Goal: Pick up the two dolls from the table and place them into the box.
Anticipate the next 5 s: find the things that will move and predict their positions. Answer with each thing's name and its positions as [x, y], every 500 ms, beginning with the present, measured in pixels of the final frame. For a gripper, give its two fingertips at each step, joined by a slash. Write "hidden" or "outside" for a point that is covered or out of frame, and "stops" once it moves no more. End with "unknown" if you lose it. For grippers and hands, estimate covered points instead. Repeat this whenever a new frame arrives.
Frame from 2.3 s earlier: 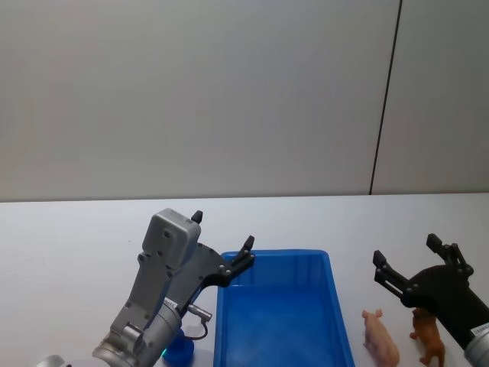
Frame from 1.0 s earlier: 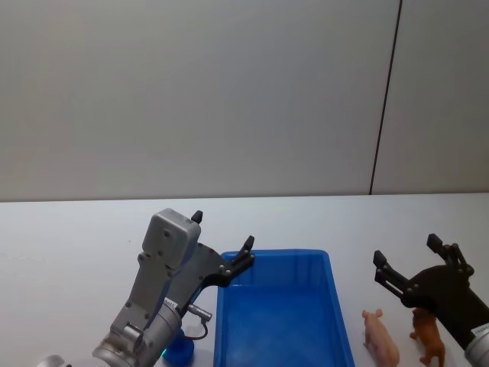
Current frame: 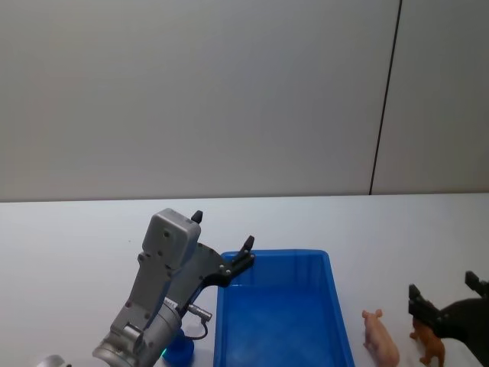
brown toy lion: [427, 333] [427, 333] [427, 330] [427, 326] [420, 316] [390, 282] [357, 261] [318, 294] [279, 327] [271, 333] [271, 333]
robot's right gripper: [412, 291]/[466, 278] [423, 324]/[475, 313] [423, 343]/[462, 335] [428, 347]/[445, 344] [426, 333]/[440, 330] [408, 293]/[422, 289] [352, 276]/[365, 269] [301, 288]/[329, 273] [307, 292]/[352, 271] [344, 302]/[393, 285] [365, 334]/[414, 319]

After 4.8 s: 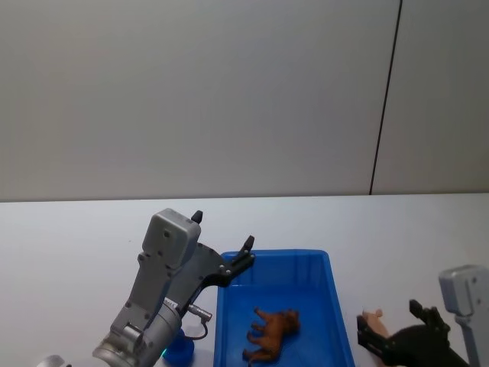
pink toy pig: [380, 339] [380, 339] [380, 339] [366, 311] [351, 283] [290, 352] [281, 355] stops
robot's left gripper: [198, 215]/[247, 239] [198, 215]/[247, 239] [198, 215]/[247, 239] [198, 215]/[247, 239] [198, 215]/[247, 239] [198, 215]/[247, 239] [198, 215]/[247, 239] [198, 215]/[247, 239] [187, 229]/[235, 251] [167, 257]/[215, 277] [155, 284]/[201, 303]
robot's right gripper: [360, 322]/[409, 306] [367, 350]/[414, 335] [367, 356]/[393, 348] [367, 342]/[385, 336] [340, 300]/[358, 292] [299, 287]/[331, 270] [315, 290]/[361, 270] [350, 293]/[399, 278] [361, 295]/[412, 281] [365, 295]/[415, 282] [366, 295]/[417, 282]

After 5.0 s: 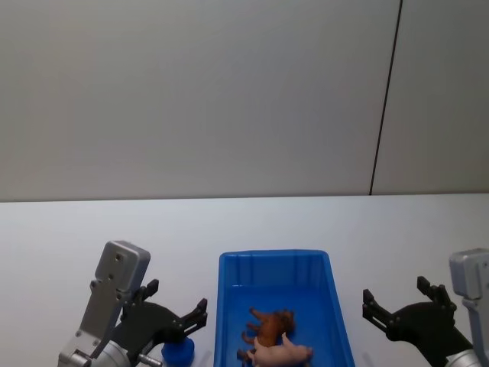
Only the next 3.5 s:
blue toy duck: [178, 348] [178, 348] [178, 348] [180, 347] [183, 319] [198, 278] [233, 267] [250, 321]
robot's left gripper: [155, 284]/[201, 303] [154, 304]/[198, 323] [163, 321]/[196, 336] [171, 332]/[185, 338] [176, 308]/[185, 312] [192, 262]/[198, 266] [226, 232]/[243, 244] [259, 216]/[296, 247]

